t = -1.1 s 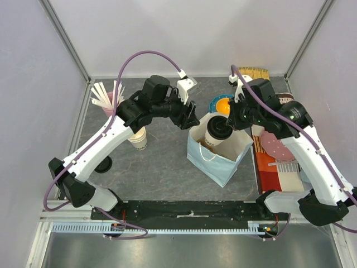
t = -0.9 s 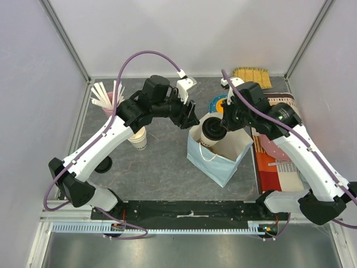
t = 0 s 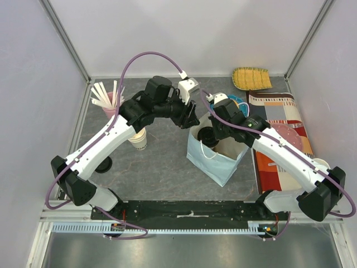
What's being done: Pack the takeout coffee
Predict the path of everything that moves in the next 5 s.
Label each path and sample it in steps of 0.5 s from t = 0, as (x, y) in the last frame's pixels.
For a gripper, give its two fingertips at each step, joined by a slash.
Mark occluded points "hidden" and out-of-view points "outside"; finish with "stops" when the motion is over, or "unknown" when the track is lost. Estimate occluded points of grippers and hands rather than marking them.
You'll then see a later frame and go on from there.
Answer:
robot's left gripper: (194, 117)/(200, 123) (195, 117)/(200, 123) (195, 117)/(200, 124) (194, 117)/(200, 124) (194, 114)/(200, 121) (158, 66)/(171, 73) (106, 62)/(116, 63) (110, 79)/(121, 81) (112, 81)/(120, 82) (111, 84)/(119, 85) (114, 87)/(115, 87)
robot's right gripper: (216, 132)/(216, 132) (216, 136)/(216, 136) (213, 137)/(219, 135) (212, 130)/(221, 127) (212, 122)/(223, 118) (211, 101)/(224, 97) (210, 97)/(223, 94) (210, 97)/(223, 95) (209, 94)/(222, 92) (206, 95)/(219, 92) (203, 95)/(216, 92)

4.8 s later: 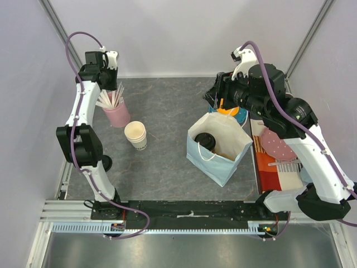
white wrapped straw: (114, 98) (114, 98) (114, 98) (110, 96) (111, 79) (160, 96) (198, 118) (214, 130) (218, 142) (215, 145) (215, 145)
robot's left gripper: (114, 86)/(116, 87) (111, 86)/(116, 87) (112, 85)/(117, 86) (113, 84)/(113, 84) (107, 61)/(107, 61) (134, 45)/(134, 45) (199, 100)/(199, 100) (222, 103)/(222, 103) (225, 111)/(226, 122) (208, 78)/(217, 92) (145, 84)/(160, 90)
robot's right gripper: (204, 95)/(216, 92) (203, 94)/(215, 91) (201, 94)/(214, 91) (202, 94)/(214, 90) (202, 92)/(215, 88) (225, 73)/(241, 75) (246, 74)/(260, 80) (253, 80)/(267, 86) (245, 81)/(261, 86) (243, 71)/(263, 78) (288, 71)/(307, 85)

